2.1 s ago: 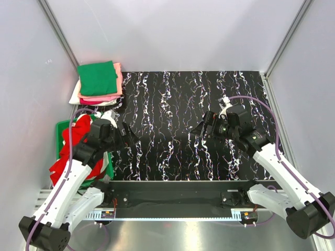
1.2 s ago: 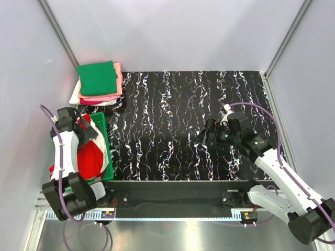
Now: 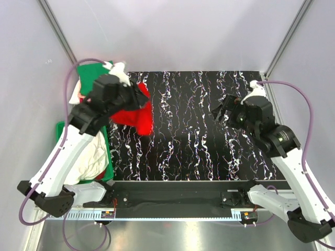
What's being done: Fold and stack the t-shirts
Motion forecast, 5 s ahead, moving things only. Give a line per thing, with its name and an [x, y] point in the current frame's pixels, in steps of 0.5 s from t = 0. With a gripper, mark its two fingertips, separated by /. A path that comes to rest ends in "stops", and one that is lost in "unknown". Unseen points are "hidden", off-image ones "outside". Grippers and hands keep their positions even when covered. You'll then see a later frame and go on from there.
red t-shirt: [131, 111] [157, 121] [168, 124] [174, 127] [176, 134] [177, 141] [178, 146] stops
robot's left gripper: [141, 99]/[148, 98] [139, 131]/[157, 130] [151, 132]/[164, 130] [163, 111]/[164, 111] [190, 57]/[190, 57] [134, 118]/[148, 111] [130, 132]/[145, 126] [136, 122]/[150, 117] [150, 106]/[162, 102] [158, 108]/[166, 106] [153, 109]/[160, 109]
robot's right gripper: [213, 111]/[231, 116] [207, 134]/[224, 138] [199, 135]/[215, 139] [201, 136]/[218, 139] [233, 118]/[249, 128] [225, 123]/[240, 133] [213, 141]/[226, 150] [211, 132]/[218, 138] [214, 136]/[214, 136] stops

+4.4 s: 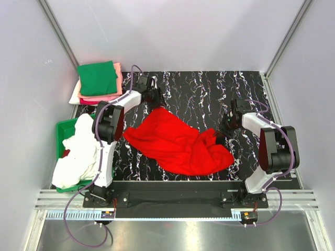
red t-shirt: [178, 146] [178, 146] [179, 145] [186, 120] [194, 111] [198, 138] [190, 129] [198, 143] [197, 141] [194, 132] [191, 120]
robot's left gripper: [159, 107]/[165, 106] [153, 109]/[160, 108] [159, 108]/[159, 108] [153, 91]/[153, 91] [98, 96]/[98, 96] [100, 70]/[100, 70] [127, 73]/[134, 69] [132, 100]/[142, 96] [145, 119]/[155, 116] [148, 107]/[154, 104] [136, 98]/[146, 93]
robot's right gripper: [215, 135]/[215, 135] [215, 136]/[215, 136] [215, 136]/[215, 136] [223, 111]/[223, 111] [308, 108]/[308, 108] outside [232, 54]/[249, 59] [229, 77]/[245, 84] [210, 114]/[222, 122] [205, 95]/[216, 103] [202, 89]/[212, 97]

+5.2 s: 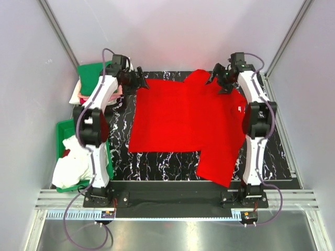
red t-shirt: [191, 120] [191, 120] [191, 120] [191, 120] [187, 119] [185, 118] [185, 116] [186, 119] [188, 115] [189, 112] [189, 110]
robot's left gripper: [136, 93]/[148, 88] [128, 140]/[141, 135] [124, 154]/[136, 149] [135, 146]/[135, 146] [122, 139]/[122, 139] [124, 139]/[124, 139] [124, 139]/[124, 139] [132, 148]/[132, 148] [134, 135]/[134, 135] [133, 128]/[133, 128] [130, 123]/[130, 123]
robot's right gripper: [206, 85]/[217, 93] [221, 125]/[235, 135] [215, 148]/[229, 159] [218, 152]/[232, 164] [213, 168]/[227, 179] [213, 174]/[220, 178] [217, 166]/[217, 166] [229, 162]/[229, 162] [220, 123]/[220, 123] [221, 111]/[221, 111] [225, 109]/[225, 109]

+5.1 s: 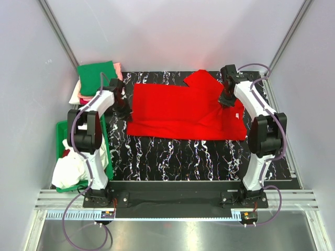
red t-shirt: [189, 110] [189, 110] [189, 110] [189, 110] [192, 112] [197, 117] stops
robot's left gripper: [131, 121]/[132, 120] [126, 120]/[136, 116] [123, 135]/[135, 130] [127, 136]/[136, 131] [134, 134]/[134, 134] [127, 149]/[140, 142] [116, 136]/[132, 132] [110, 136]/[127, 132] stops
robot's right gripper: [224, 108]/[224, 108] [219, 96]/[232, 102] [235, 122]/[248, 133] [238, 134]/[244, 142] [249, 137]/[249, 137] [254, 134]/[264, 146] [235, 124]/[241, 130] [232, 128]/[236, 132] [233, 130]/[234, 131] [229, 116]/[229, 116] [209, 103]/[214, 107]

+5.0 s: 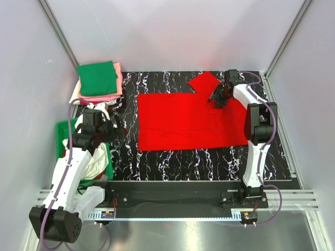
red t-shirt: [197, 118] [197, 118] [199, 118] [203, 121] [205, 124] stops
robot's left gripper: [109, 136]/[126, 132] [115, 136]/[131, 132] [141, 134]/[155, 130] [139, 141]/[153, 135] [137, 136]/[151, 131] [134, 135]/[149, 131] [134, 143]/[148, 140] [140, 145]/[153, 142] [144, 143]/[156, 141] [144, 143]/[156, 140] [142, 105]/[155, 102]
robot's right gripper: [208, 103]/[214, 107] [227, 103]/[236, 110] [228, 123]/[234, 128] [235, 128]/[243, 137] [229, 112]/[232, 114] [222, 116]/[222, 116] [214, 78]/[222, 85] [215, 74]/[223, 81] [215, 75]/[222, 81] [210, 84]/[210, 84] [218, 88]/[218, 88]

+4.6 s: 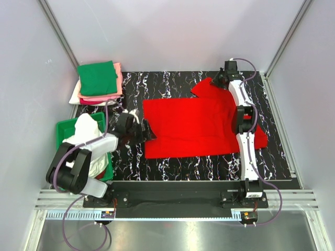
red t-shirt: [203, 124] [204, 125] [205, 125] [205, 125] [205, 126] [205, 128] [206, 131] [207, 134] stops
robot's left gripper: [143, 140]/[156, 137] [140, 104]/[151, 101] [140, 101]/[148, 99] [143, 103]/[147, 101] [149, 104]/[149, 104] [148, 102]/[148, 102] [147, 112]/[147, 112] [147, 118]/[147, 118] [140, 127]/[146, 126] [139, 122]/[147, 121] [158, 126]/[164, 126]
robot's right gripper: [211, 84]/[211, 84] [219, 90]/[219, 90] [217, 92]/[217, 92] [218, 92]/[218, 92] [220, 93]/[220, 93] [230, 90]/[230, 90] [238, 106]/[238, 106] [248, 115]/[248, 115] [252, 134]/[252, 134] [252, 131]/[258, 141] [232, 118]/[239, 125]

